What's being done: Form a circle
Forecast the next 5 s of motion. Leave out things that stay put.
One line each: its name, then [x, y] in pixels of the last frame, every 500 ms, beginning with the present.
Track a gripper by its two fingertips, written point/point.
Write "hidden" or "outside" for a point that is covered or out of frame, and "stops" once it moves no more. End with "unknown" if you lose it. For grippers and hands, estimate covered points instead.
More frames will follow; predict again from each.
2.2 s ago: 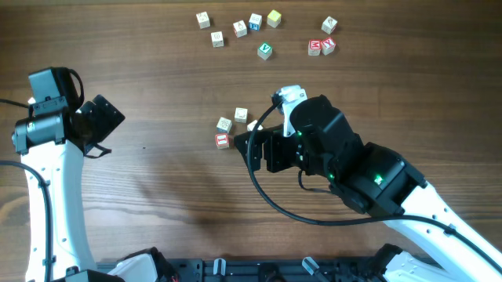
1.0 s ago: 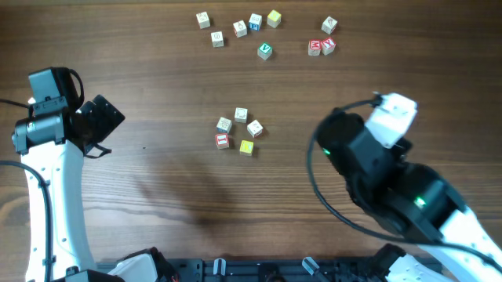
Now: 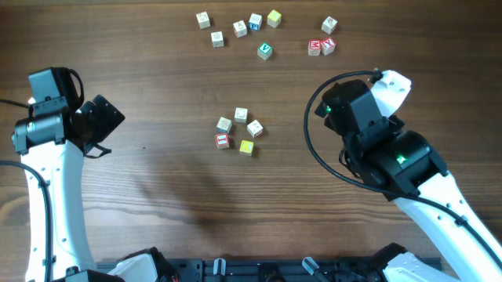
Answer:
robot's left gripper: [80, 148]/[112, 117] [80, 148]/[112, 117] [79, 145]/[111, 115] [119, 117]/[139, 98] [168, 139]/[168, 139] [191, 147]/[191, 147] [204, 152]/[205, 152] [211, 147]/[211, 147] [214, 146]/[214, 146] [216, 141]/[216, 141] [216, 153]/[216, 153]
robot's right gripper: [335, 90]/[375, 113] [315, 83]/[355, 100] [334, 94]/[372, 111] [316, 101]/[352, 116] [316, 133]/[316, 133] [295, 128]/[296, 128] [299, 122]/[304, 125] stops

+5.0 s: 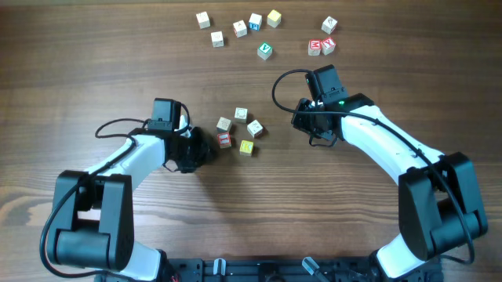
robot's left gripper: [216, 153]/[216, 153] [227, 157]/[227, 157] [232, 149]/[232, 149] [232, 146]/[232, 146] [233, 147]/[233, 147] [227, 127]/[227, 127] [170, 116]/[171, 115] [168, 119]/[169, 118] stops
robot's right gripper: [297, 121]/[305, 124] [297, 121]/[305, 124] [297, 121]/[305, 124] [298, 120]/[306, 124] [299, 121]/[306, 124] [302, 131]/[302, 131] [270, 153]/[270, 153] [255, 152]/[255, 152] [254, 151]/[254, 151] [251, 138]/[251, 138] [258, 146]/[258, 146]

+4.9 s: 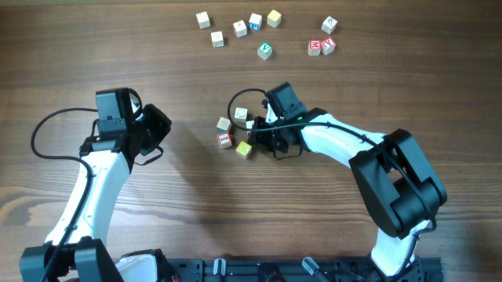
robot's right gripper: [251, 143]/[251, 143] [258, 148]/[259, 148] [253, 150]/[253, 150] [250, 153]/[250, 153] [247, 147]/[247, 148] [247, 147]/[247, 147] [255, 150]/[255, 150] [248, 148]/[248, 148] [249, 151]/[250, 152] [246, 149]/[246, 149] [244, 147]/[244, 147]

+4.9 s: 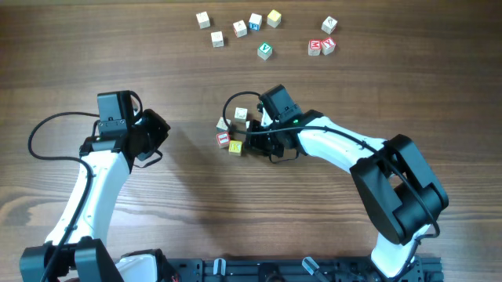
robot's left gripper: [165, 129]/[165, 128] [165, 129]/[165, 129] [184, 136]/[184, 136] [204, 152]/[204, 152] [209, 150]/[209, 149] [213, 148]/[213, 148] [215, 145]/[215, 145] stops
robot's right gripper: [244, 147]/[244, 147] [249, 151]/[249, 151] [261, 149]/[261, 149] [269, 147]/[269, 147] stops

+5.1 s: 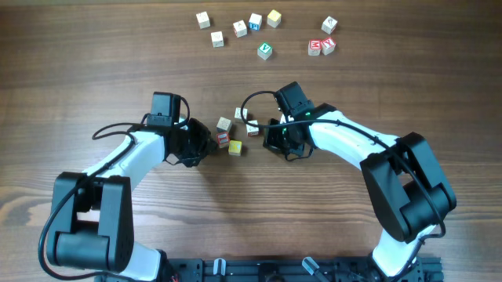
robot's left gripper: [217, 145]/[217, 145] [217, 145]/[217, 145] [217, 148]/[217, 148] [206, 159]/[206, 159] [202, 162]/[203, 161] [201, 161]/[201, 160] [173, 161]/[173, 161] [168, 157]/[168, 157] stops
robot's right gripper: [270, 146]/[270, 147] [270, 146]/[270, 147] [270, 147]/[270, 147] [271, 146]/[271, 146] [272, 141]/[283, 148] [266, 110]/[279, 139] [281, 113]/[281, 113] [266, 107]/[266, 108] [263, 103]/[263, 103] [257, 118]/[257, 118] [255, 124]/[255, 124]

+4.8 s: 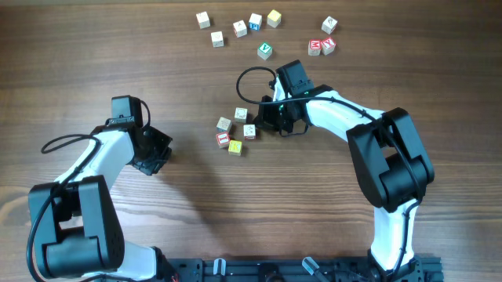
robot's left gripper: [167, 157]/[168, 156] [167, 157]/[168, 156] [167, 157]/[168, 156] [167, 157]/[168, 156] [168, 157]/[168, 157] [166, 154]/[166, 154] [159, 154]/[159, 154] stops
robot's right gripper: [255, 123]/[255, 123] [253, 124]/[253, 124] [253, 125]/[253, 125] [253, 127]/[254, 127] [263, 113]/[263, 113] [284, 142]/[284, 143] [260, 160]/[260, 160] [238, 159]/[238, 159] stops

